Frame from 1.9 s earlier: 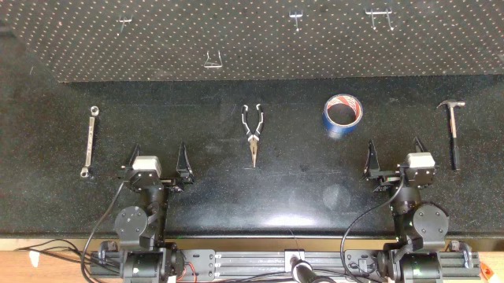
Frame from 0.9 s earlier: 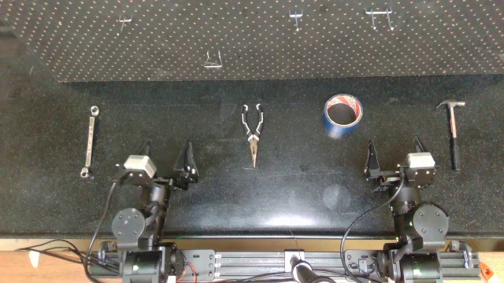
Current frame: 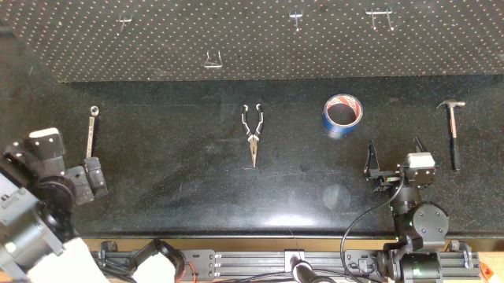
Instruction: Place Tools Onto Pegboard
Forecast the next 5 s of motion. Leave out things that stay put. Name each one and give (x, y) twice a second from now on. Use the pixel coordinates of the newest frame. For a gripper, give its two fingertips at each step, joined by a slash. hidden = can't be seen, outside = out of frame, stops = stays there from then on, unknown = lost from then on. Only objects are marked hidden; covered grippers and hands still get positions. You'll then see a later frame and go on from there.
silver wrench: (90, 141) (90, 141) (90, 141) (90, 141) (89, 141) (88, 141) (62, 126) (61, 108) (88, 95) (114, 81) (125, 73)
robot's left gripper: (40, 179)/(93, 166) (18, 177)/(62, 169) (59, 140)/(94, 136) (76, 145)/(109, 145) (87, 148)/(94, 148) (88, 149)/(92, 149) (73, 139)/(74, 139) (69, 88)/(71, 88) (119, 100)/(121, 100) (115, 89)/(116, 88) (125, 89)/(127, 89)

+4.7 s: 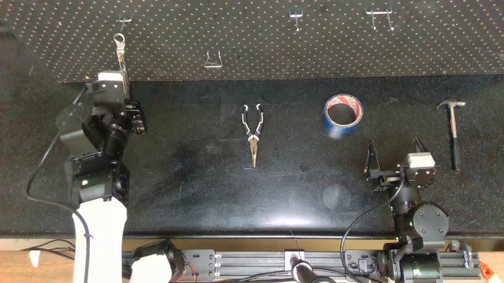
silver wrench: (124, 75) (126, 72) (127, 69) (130, 63) (135, 54) (139, 47) stops
robot's left gripper: (129, 88)/(130, 88) (123, 88)/(124, 88) (125, 86)/(126, 86) (108, 91)/(150, 90) (105, 146)/(151, 140) (194, 146)/(235, 143) (223, 142)/(262, 140) (231, 139)/(267, 133) (235, 129)/(270, 130) (232, 129)/(267, 127) (242, 126)/(262, 125)

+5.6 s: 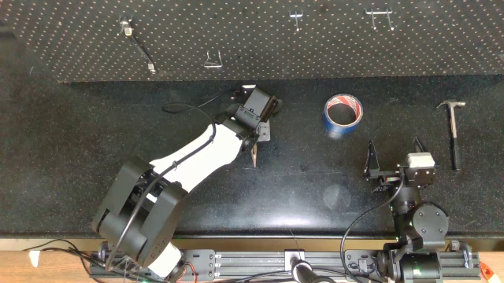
black and white pliers: (253, 133) (252, 134) (205, 105) (197, 36) hidden hidden hidden (212, 58) stops
robot's left gripper: (242, 126)/(261, 125) (242, 127)/(261, 126) (196, 101)/(219, 98) (192, 19)/(215, 20) (200, 29)/(222, 30) (150, 61)/(195, 63) (148, 133)/(189, 137) (141, 145)/(182, 143) (149, 143)/(189, 145) stops
robot's right gripper: (371, 138)/(412, 136) (371, 138)/(412, 136) (371, 138)/(412, 136) (371, 138)/(412, 136) (371, 138)/(412, 136) (371, 138)/(412, 136) (371, 138)/(412, 136) (371, 138)/(412, 136) (371, 138)/(412, 136) (360, 124)/(401, 117) (336, 120)/(374, 109)

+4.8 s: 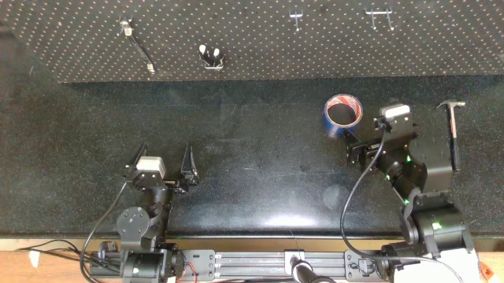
blue tape roll: (342, 115) (342, 115) (342, 115) hidden hidden hidden (317, 37) (309, 35) (300, 32) (295, 31) (295, 31)
robot's right gripper: (344, 126)/(383, 117) (319, 125)/(355, 119) (315, 116)/(351, 113) (307, 119)/(341, 114) (312, 118)/(334, 115) (323, 89)/(325, 89) (295, 38)/(297, 38) (261, 48)/(284, 37) (294, 64)/(332, 51) (382, 143)/(421, 152) (431, 154)/(473, 163)

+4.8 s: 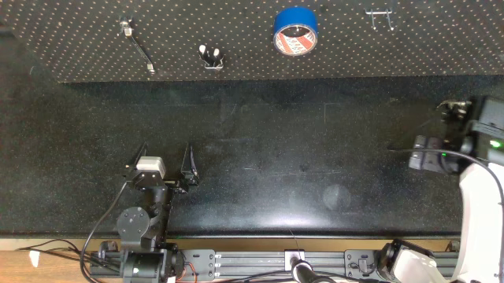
small claw hammer: (453, 131) (453, 131) (453, 131) (453, 131) (453, 131) (453, 131) (450, 131) (448, 132) (445, 86) (429, 51) (406, 45)
robot's right gripper: (421, 152)/(463, 163) (430, 149)/(472, 155) (438, 156)/(478, 157) (437, 154)/(475, 151) (436, 154)/(473, 152) (435, 155)/(472, 153) (450, 154)/(456, 154) (452, 154)/(454, 154) (458, 117)/(460, 117) (403, 66)/(404, 65) (385, 69)/(386, 69)

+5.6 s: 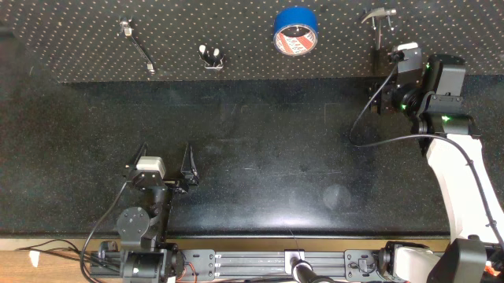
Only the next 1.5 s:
robot's right gripper: (365, 79)/(390, 75) (380, 93)/(426, 85) (372, 135)/(413, 129) (370, 138)/(411, 136)

